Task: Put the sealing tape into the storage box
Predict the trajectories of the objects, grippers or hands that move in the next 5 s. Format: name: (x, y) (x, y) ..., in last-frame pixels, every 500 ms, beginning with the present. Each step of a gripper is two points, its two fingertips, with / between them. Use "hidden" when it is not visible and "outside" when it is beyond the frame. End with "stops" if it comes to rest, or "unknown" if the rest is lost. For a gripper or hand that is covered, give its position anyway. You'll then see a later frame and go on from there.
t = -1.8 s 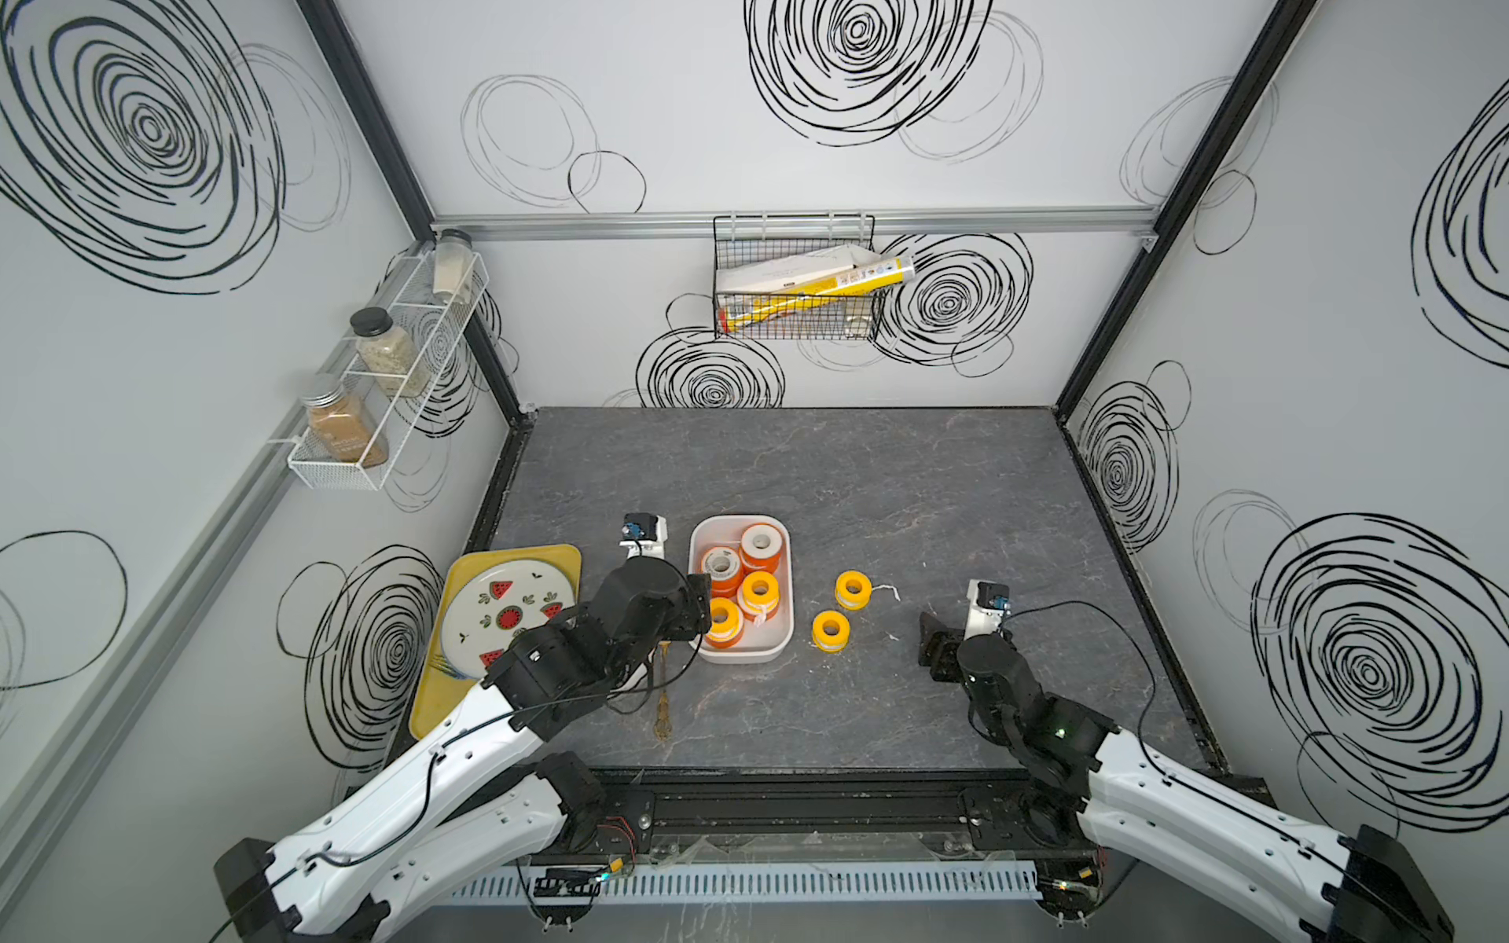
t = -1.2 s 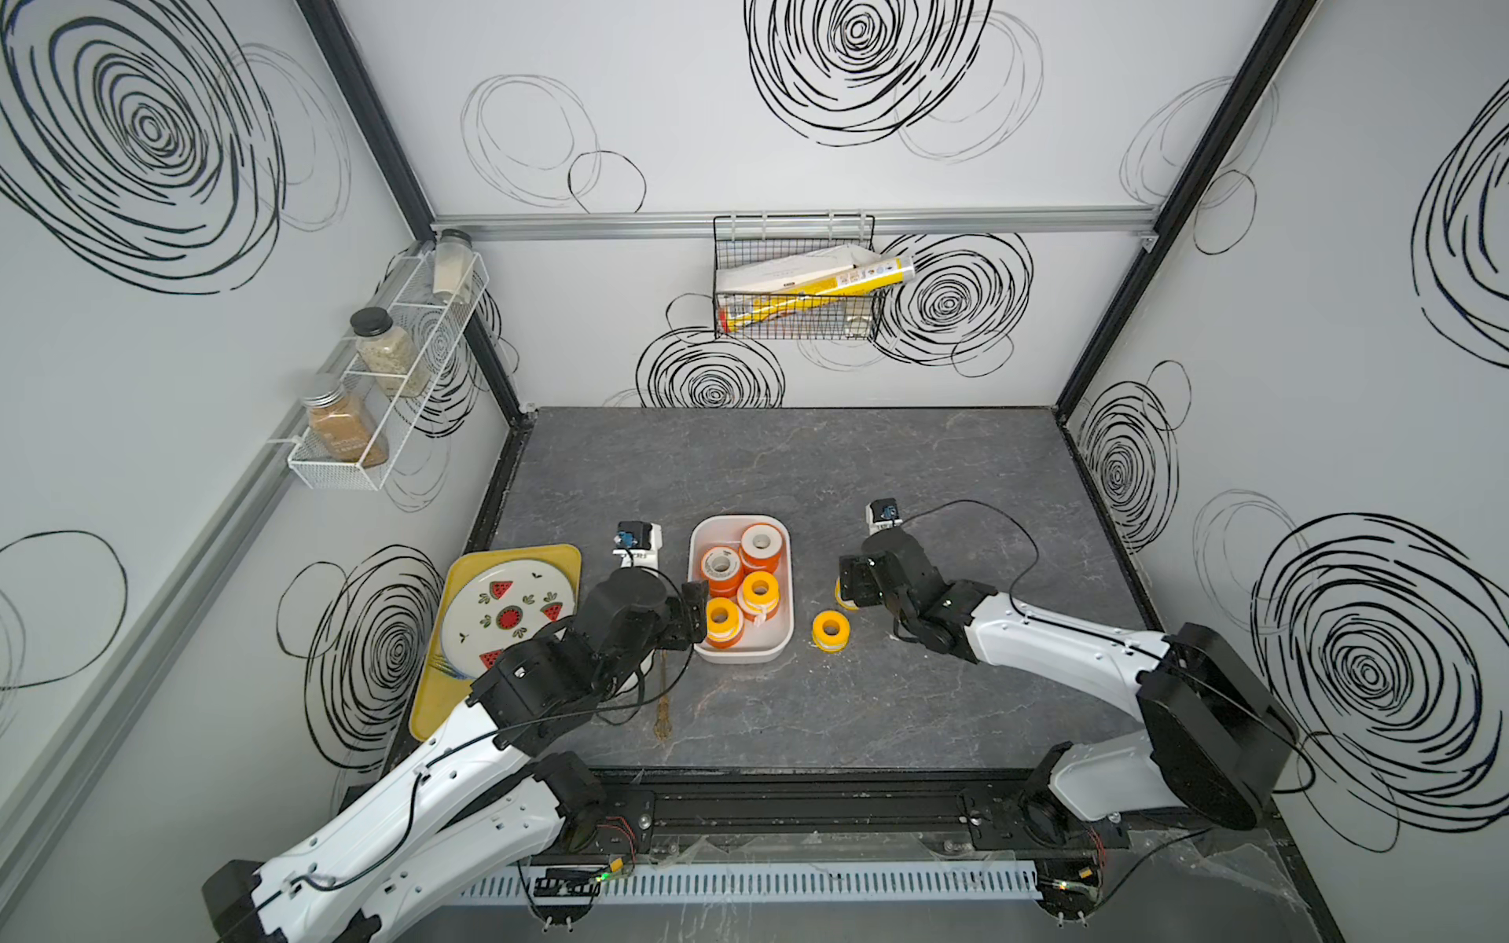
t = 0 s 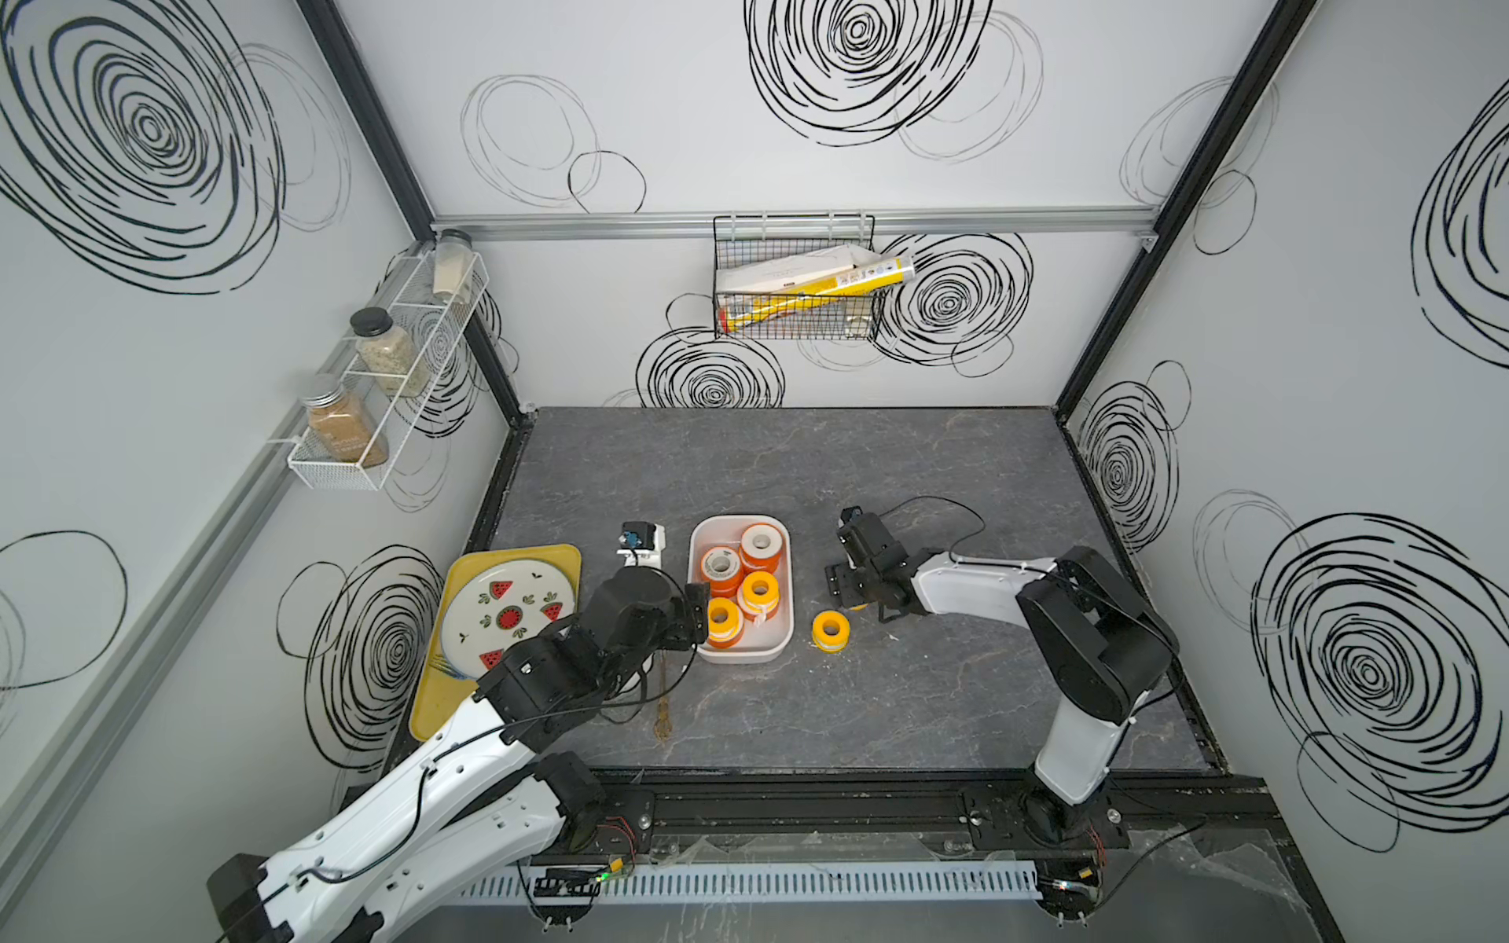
yellow tape roll: hidden hidden hidden hidden (837, 559) hidden (762, 542) stops
robot's right gripper: (831, 582)/(870, 573) (837, 583)/(867, 577) (839, 579)/(867, 573) (839, 573)/(867, 568) (817, 537)/(846, 532) (747, 528)/(775, 518) (746, 530)/(775, 519) (744, 531)/(776, 517) (750, 527)/(784, 512) (788, 554)/(800, 548) (777, 557)/(788, 552)

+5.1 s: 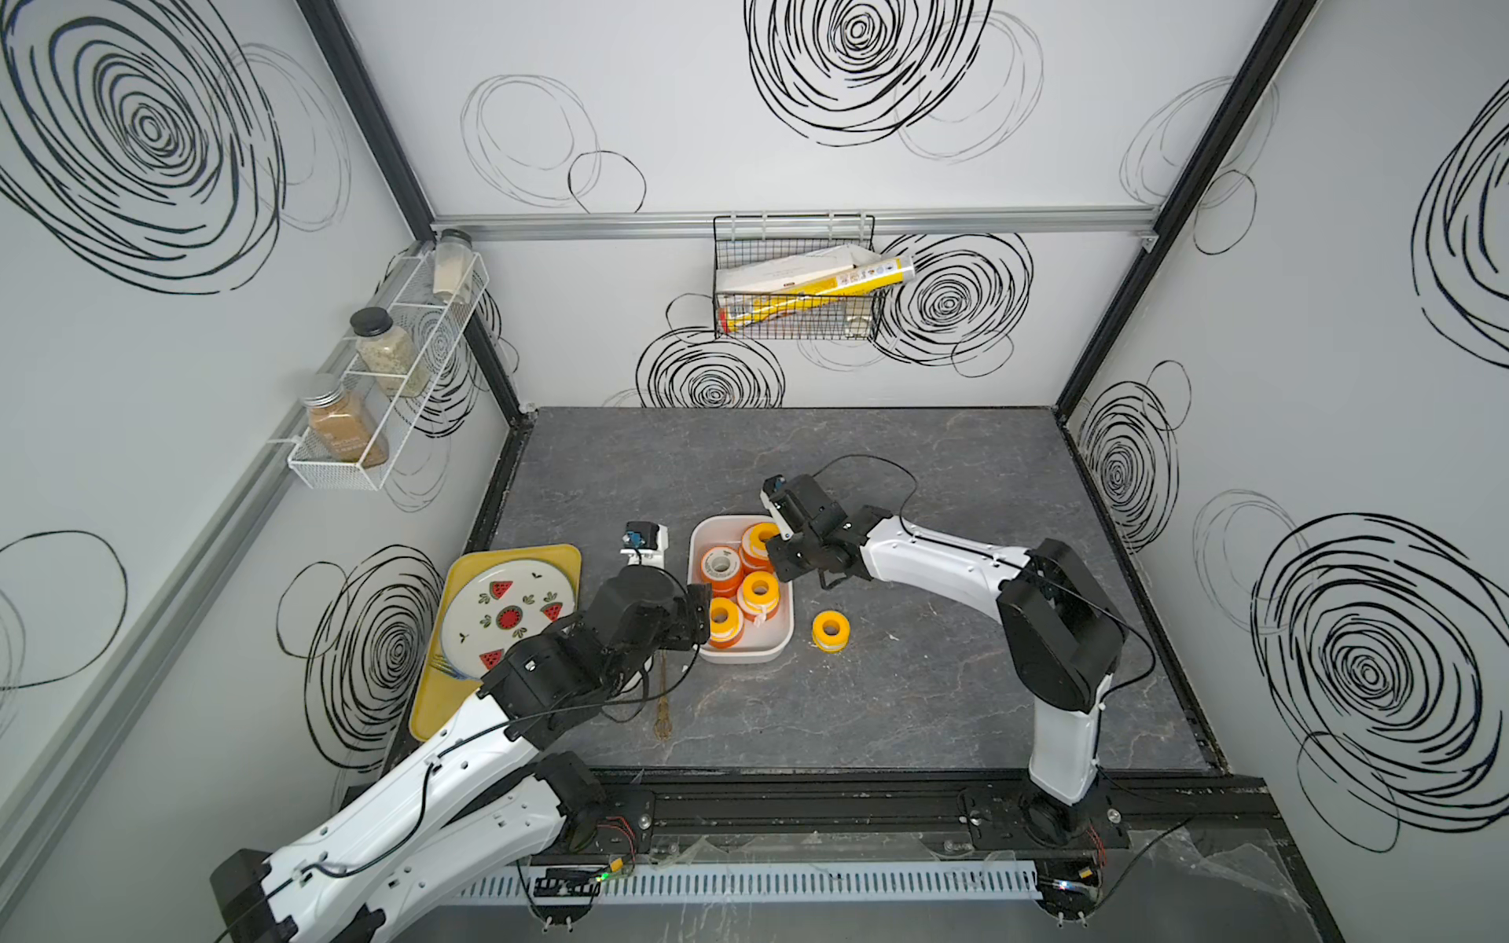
robot's left gripper: (655, 587)/(709, 589) (655, 587)/(709, 589) (655, 587)/(709, 589) (659, 589)/(713, 591) (689, 599)/(741, 609) (799, 584)/(852, 605) (816, 609)/(865, 633) (817, 616)/(861, 637) (818, 620)/(855, 637) (826, 614)/(859, 629) (803, 563)/(838, 575)
robot's right gripper: (774, 554)/(785, 549) (766, 545)/(777, 539) (785, 547)/(802, 540) (892, 598)/(915, 593) (939, 613)/(969, 615) stops

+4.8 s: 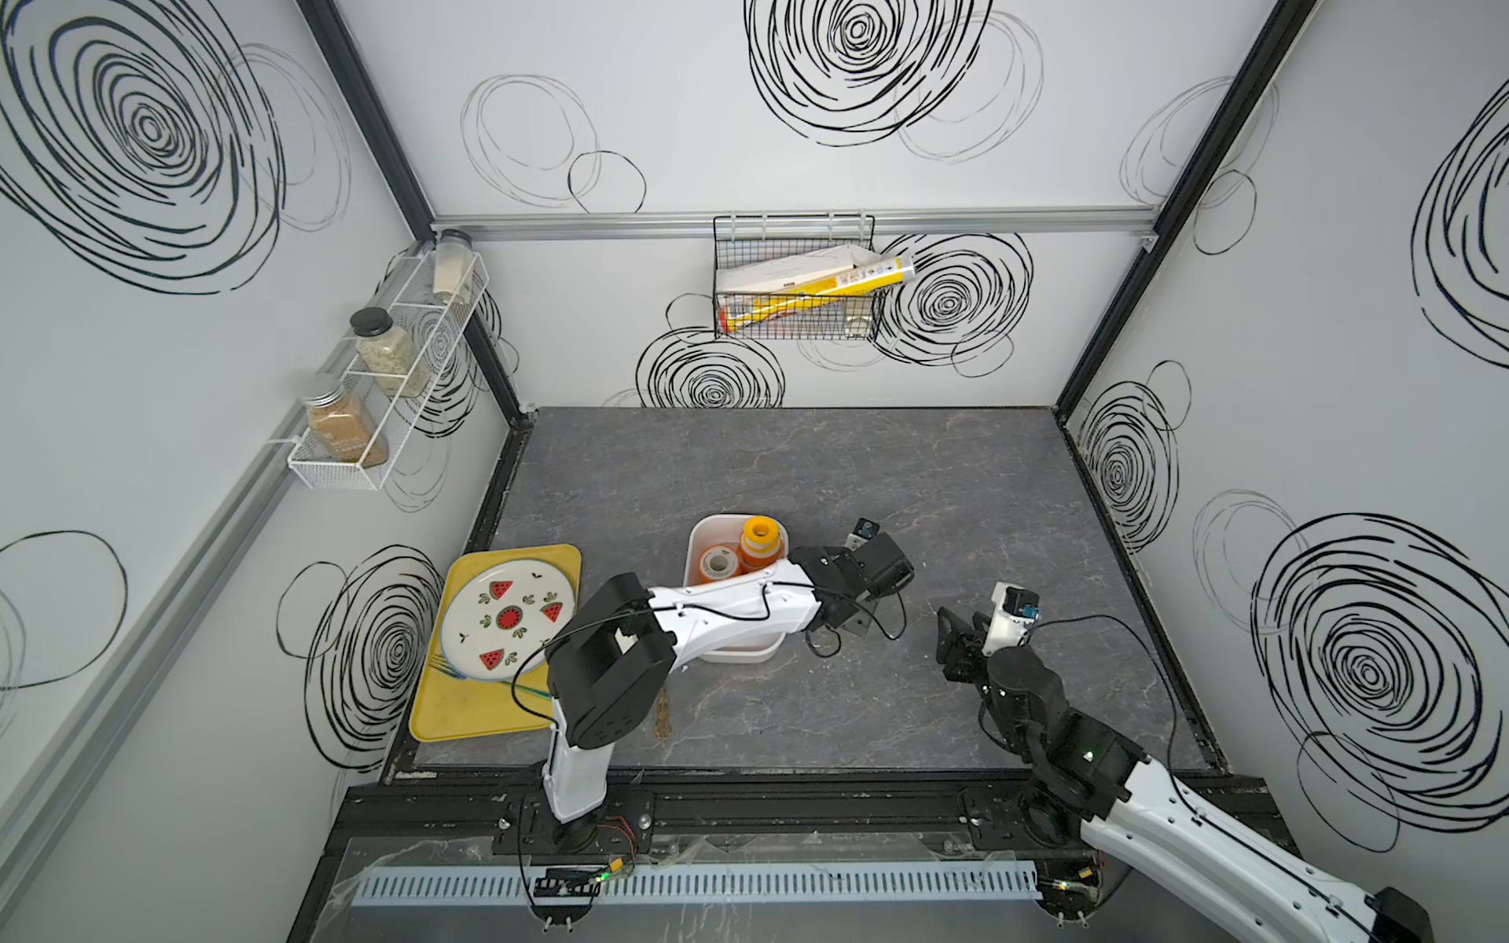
robot's left gripper: (825, 590)/(859, 605) (717, 534)/(752, 537) (701, 542)/(736, 541) (700, 549)/(736, 549) (696, 550)/(739, 549) (666, 521)/(719, 514) (592, 531)/(647, 512) (565, 549)/(617, 534) (584, 533)/(637, 527) stops
robot's right gripper: (939, 612)/(972, 616) (937, 612)/(971, 616) (936, 611)/(970, 615) (936, 611)/(969, 616) (936, 612)/(968, 616) (936, 609)/(971, 614) (925, 500)/(979, 508) (982, 521)/(1040, 537) (1009, 548)/(1071, 568) (992, 534)/(1053, 545) (989, 534)/(1050, 544)

